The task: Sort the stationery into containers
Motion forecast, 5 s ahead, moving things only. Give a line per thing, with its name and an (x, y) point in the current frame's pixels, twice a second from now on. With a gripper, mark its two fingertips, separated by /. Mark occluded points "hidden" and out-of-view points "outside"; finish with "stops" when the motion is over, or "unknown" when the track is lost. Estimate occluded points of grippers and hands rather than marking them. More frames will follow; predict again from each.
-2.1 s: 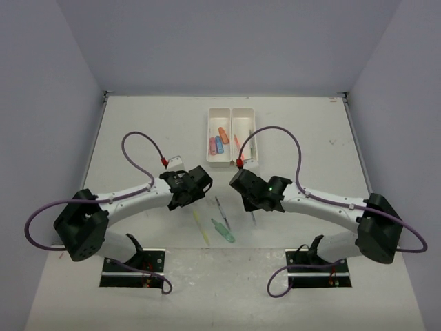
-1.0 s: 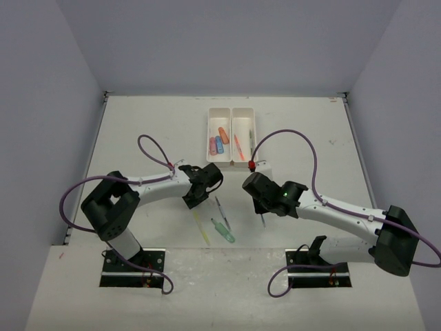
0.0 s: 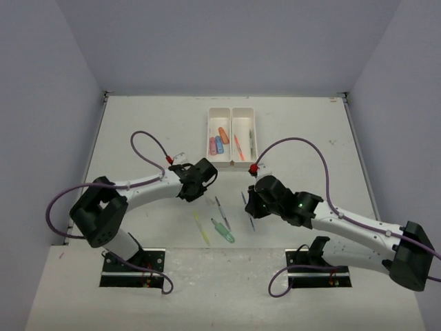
blue pen: (248, 211) (228, 207) (230, 205) (232, 204) (233, 204) (232, 202) (227, 196) (230, 190) (228, 185) stops
clear pen cap: hidden (227, 176) (228, 175) (228, 176) (229, 176) (229, 176) (228, 174) (228, 170) (227, 166) stops
robot's left gripper: (195, 194)/(195, 194) (226, 171)/(226, 171) (228, 173)/(228, 173) (228, 173)/(228, 173) (229, 173)/(229, 173) (229, 173)/(229, 173) (227, 172)/(228, 172) (229, 169)/(229, 169) (231, 173)/(231, 174) stops
robot's right gripper: (247, 209)/(247, 208) (224, 204)/(224, 204) (229, 201)/(229, 201) (231, 201)/(232, 200) (232, 200)/(232, 200) (232, 198)/(232, 198) (225, 190)/(226, 189) (230, 186)/(230, 186) (228, 182)/(228, 182) (219, 190)/(224, 181) (214, 202)/(223, 183)

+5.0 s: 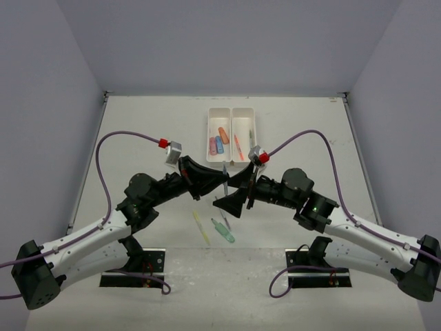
blue pen: (225, 186) (227, 187) (229, 187) (229, 188) (229, 187) (225, 175) (228, 150) (242, 137) (244, 144) stops
clear pen cap: (225, 169) (227, 170) (228, 168) (227, 169) (227, 168) (222, 156) (227, 131) hidden hidden (239, 134) (239, 134)
robot's left gripper: (228, 175)/(228, 175) (231, 176)/(231, 176) (231, 174)/(232, 176) (229, 159)/(232, 164) (233, 163)/(233, 163) (226, 154)/(226, 154) (204, 141)/(225, 143) (178, 153)/(203, 148) (168, 166)/(194, 162) (148, 170)/(175, 165) (151, 175)/(178, 172)
robot's right gripper: (214, 202)/(223, 183) (215, 197)/(219, 189) (217, 193)/(218, 191) (218, 195)/(219, 194) (219, 194)/(220, 193) (216, 182)/(217, 181) (218, 157)/(219, 156) (240, 138)/(242, 138) (242, 139)/(251, 138) (222, 174)/(228, 172) (222, 209)/(228, 207)

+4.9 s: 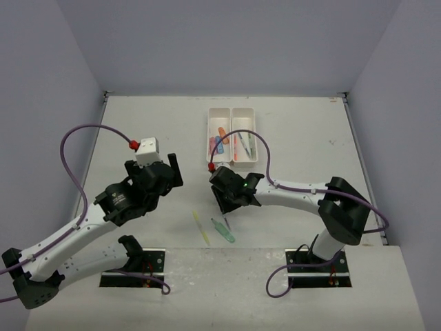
dark purple pen: (223, 213) (225, 212) (237, 206) (251, 198) (256, 199) (258, 200) (258, 200) (256, 201) (253, 201) (242, 203) (226, 205)
clear pen cap: (208, 202) (208, 202) (208, 202) (208, 202) (208, 202) hidden hidden hidden hidden hidden (214, 171)
robot's left gripper: (149, 173)/(176, 169) (155, 179)/(181, 176) (165, 182)/(191, 177) (185, 196)/(201, 190) (198, 200)/(202, 199) (204, 199)/(207, 198) (205, 200)/(207, 199) (206, 200)/(207, 200) (206, 198)/(207, 198) (196, 196)/(197, 196) (211, 170)/(212, 170)
robot's right gripper: (222, 209)/(228, 206) (223, 213)/(228, 211) (231, 208)/(231, 208) (253, 195)/(253, 195) (256, 199)/(257, 199) (257, 200)/(258, 200) (258, 200)/(258, 200) (256, 201)/(256, 201) (253, 201)/(253, 201) (247, 200)/(247, 200) (224, 208)/(224, 208)

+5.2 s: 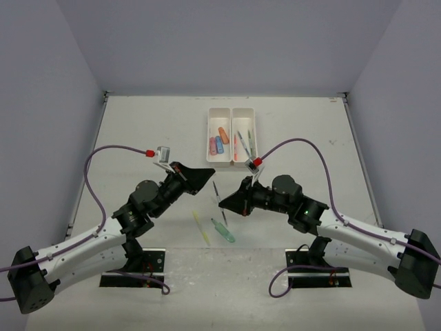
dark purple pen: (220, 203) (223, 199) (224, 197) (223, 193) (220, 186) (219, 183) (219, 184) (220, 185) (220, 186) (213, 180) (215, 162)
clear pen cap: (214, 171) (216, 170) (218, 171) (218, 169) (216, 164) (216, 162) (217, 163) (217, 165) (217, 165) hidden (222, 128)
robot's left gripper: (213, 169)/(213, 169) (215, 168)/(215, 168) (217, 169)/(218, 169) (218, 169)/(218, 169) (217, 168)/(218, 168) (219, 171)/(219, 171) (219, 169)/(221, 172) (217, 155)/(223, 160) (223, 160)/(223, 160) (215, 155)/(216, 156) (197, 148)/(215, 150)
robot's right gripper: (220, 203)/(220, 203) (222, 199)/(222, 199) (224, 197)/(224, 196) (222, 192)/(223, 191) (220, 185)/(220, 184) (214, 186)/(217, 183) (208, 194)/(208, 193) (209, 196)/(209, 195) (210, 197)/(210, 196) (204, 189)/(205, 189) (203, 171)/(204, 170)

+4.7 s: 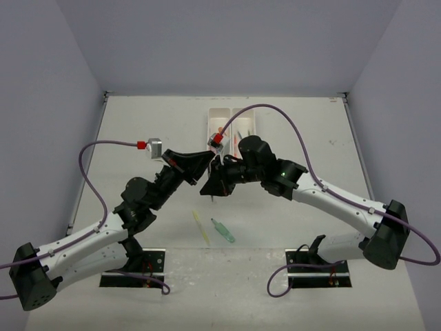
dark purple pen: (210, 178) (219, 148) (242, 139) (242, 147) (240, 147) stops
yellow pen: (201, 228) (201, 228) (201, 228) (201, 228) (201, 228) (201, 227) (202, 226) (221, 197) (253, 184) (271, 188) (271, 189)
clear pen cap: hidden (222, 128) hidden hidden hidden (238, 137) (238, 137) hidden (238, 137) stops
robot's left gripper: (215, 155)/(215, 155) (178, 137)/(204, 132) (161, 161)/(189, 158) (163, 168)/(191, 168) (133, 176)/(161, 168) (129, 177)/(156, 168) (129, 178)/(156, 169) (132, 178)/(158, 168) (181, 183)/(206, 176) (207, 192)/(218, 189) (211, 196)/(215, 194)
robot's right gripper: (202, 189)/(202, 188) (210, 156)/(211, 156) (242, 144)/(243, 144) (241, 143)/(249, 142) (210, 192)/(217, 188) (202, 221)/(209, 217) (201, 226)/(204, 224) (202, 223)/(202, 223) (269, 177)/(270, 177) (271, 185)/(271, 185) (272, 186)/(272, 186)

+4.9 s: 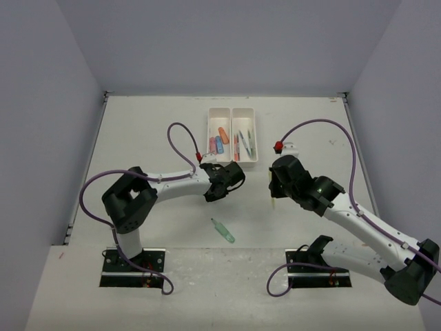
yellow pen: (271, 189) (267, 189) (246, 198) (226, 205) (228, 199) (229, 198) (230, 198) (230, 197) (230, 191) (229, 181) (228, 174)
clear pen cap: hidden hidden hidden (226, 169) (227, 170) (227, 169) (226, 168) (227, 168) (227, 165) (225, 159) (224, 154)
robot's left gripper: (211, 196)/(215, 194) (212, 199)/(213, 199) (220, 180)/(220, 180) (227, 168)/(227, 168) (227, 167)/(227, 167) (226, 166)/(226, 167) (225, 165)/(225, 165) (226, 165)/(226, 165) (228, 166)/(228, 166) (226, 161)/(227, 162) (229, 166)/(229, 166)
robot's right gripper: (272, 186)/(272, 185) (271, 186)/(272, 186) (236, 204)/(237, 204) (226, 201)/(226, 201) (228, 196)/(228, 196) (229, 196)/(229, 196) (229, 196)/(229, 196) (229, 194)/(229, 194) (230, 189)/(230, 189) (229, 180)/(229, 180) (227, 174)/(227, 173)

